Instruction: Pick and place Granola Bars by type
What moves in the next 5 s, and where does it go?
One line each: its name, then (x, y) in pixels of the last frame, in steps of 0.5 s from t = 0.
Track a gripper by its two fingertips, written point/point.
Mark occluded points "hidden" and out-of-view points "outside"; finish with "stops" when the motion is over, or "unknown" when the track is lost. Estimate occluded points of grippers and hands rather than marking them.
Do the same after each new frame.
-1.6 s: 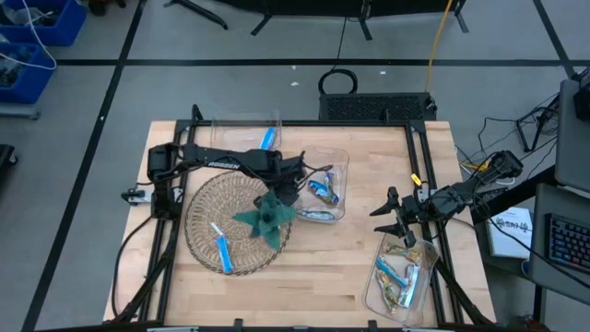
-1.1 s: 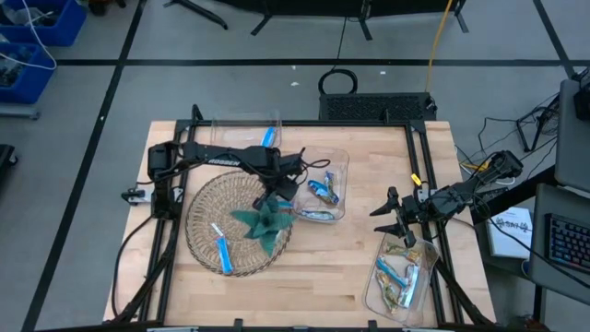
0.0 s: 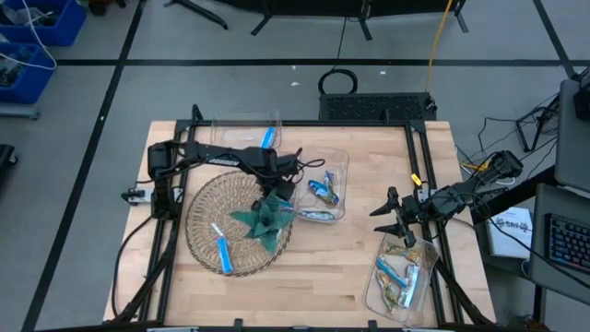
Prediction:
blue and silver granola bar: (278, 206) (276, 183) (273, 160) (265, 144) (249, 137) (251, 143) stops
robot's left gripper: (279, 199)/(273, 210) (278, 201)/(276, 205) (275, 179)/(275, 179) (259, 133)/(260, 134) (253, 135)/(253, 135) (248, 140)/(255, 145) (226, 155)/(238, 156) (225, 195)/(240, 192) (209, 240)/(226, 234) (211, 259)/(228, 254) (217, 262)/(232, 257)

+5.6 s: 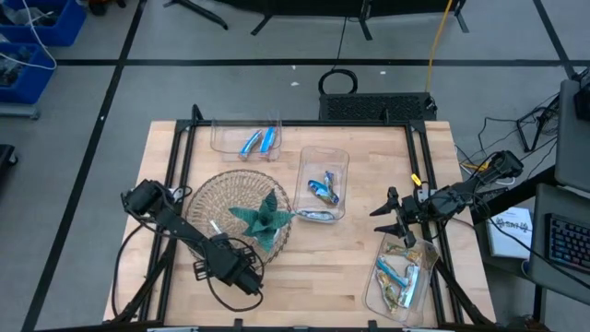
blue granola bar: hidden hidden (222, 186) (233, 145) (236, 135) (236, 136) (235, 138) stops
robot's left gripper: (215, 263)/(229, 259) (225, 258)/(226, 258) (218, 218)/(219, 218) (227, 145)/(227, 145) (234, 118)/(234, 118) (231, 127)/(231, 127) (226, 143)/(227, 144) (236, 139)/(243, 148) (247, 129)/(256, 145) (256, 162)/(259, 181) (254, 194)/(249, 214)

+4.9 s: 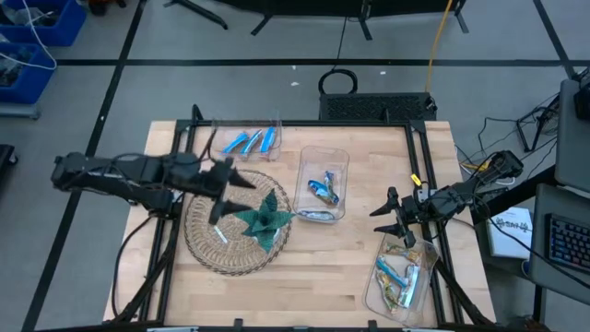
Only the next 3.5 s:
robot's left gripper: (257, 187)/(254, 207) (243, 207)/(236, 227) (234, 215)/(225, 234) (232, 221)/(222, 240) (230, 232)/(219, 250) stops

